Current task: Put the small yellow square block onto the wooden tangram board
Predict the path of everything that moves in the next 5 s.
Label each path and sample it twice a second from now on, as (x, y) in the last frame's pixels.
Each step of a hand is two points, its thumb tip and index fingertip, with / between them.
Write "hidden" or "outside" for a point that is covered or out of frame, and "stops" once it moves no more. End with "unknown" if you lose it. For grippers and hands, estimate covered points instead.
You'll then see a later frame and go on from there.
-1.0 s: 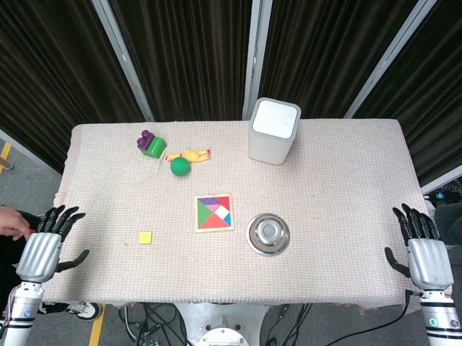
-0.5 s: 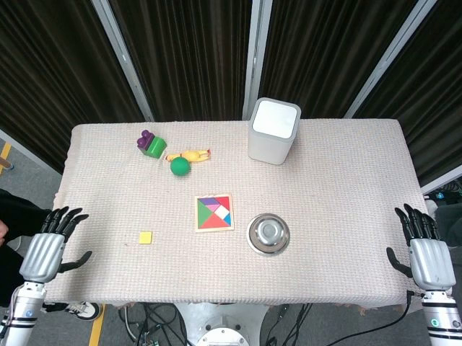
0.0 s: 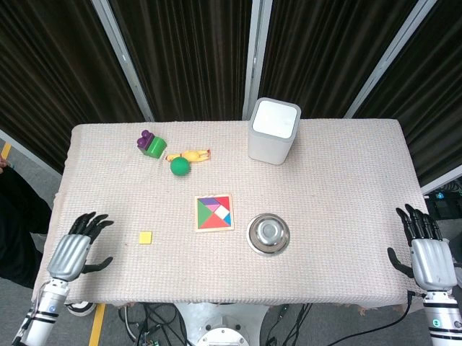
small yellow square block: (145, 238) (145, 238) (145, 238) (145, 238) (145, 238) (145, 238) (146, 238) (149, 235) (166, 221) (191, 215) (205, 212)
left robot hand: (112, 258)/(113, 222) (137, 262)/(142, 228) (139, 254)/(142, 223) (143, 251)/(146, 226) (144, 248)/(147, 228) (145, 247)/(147, 230) (146, 246)/(148, 231) (148, 242)/(151, 228) (165, 228)/(168, 214) (187, 221)/(194, 208) (201, 218)/(208, 204)

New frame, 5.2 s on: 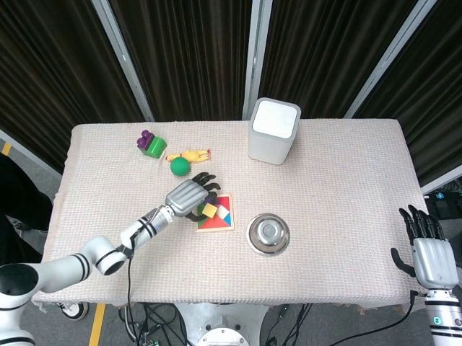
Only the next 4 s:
small yellow square block: (209, 210) (214, 210) (219, 211) stops
left robot hand: (206, 216)/(213, 203) (210, 216)/(218, 203) (214, 217)/(223, 204) (215, 218)/(224, 205) (215, 218)/(230, 200) (216, 215)/(230, 198) (218, 216)/(232, 199) (215, 215)/(228, 196) (193, 212)/(206, 186)

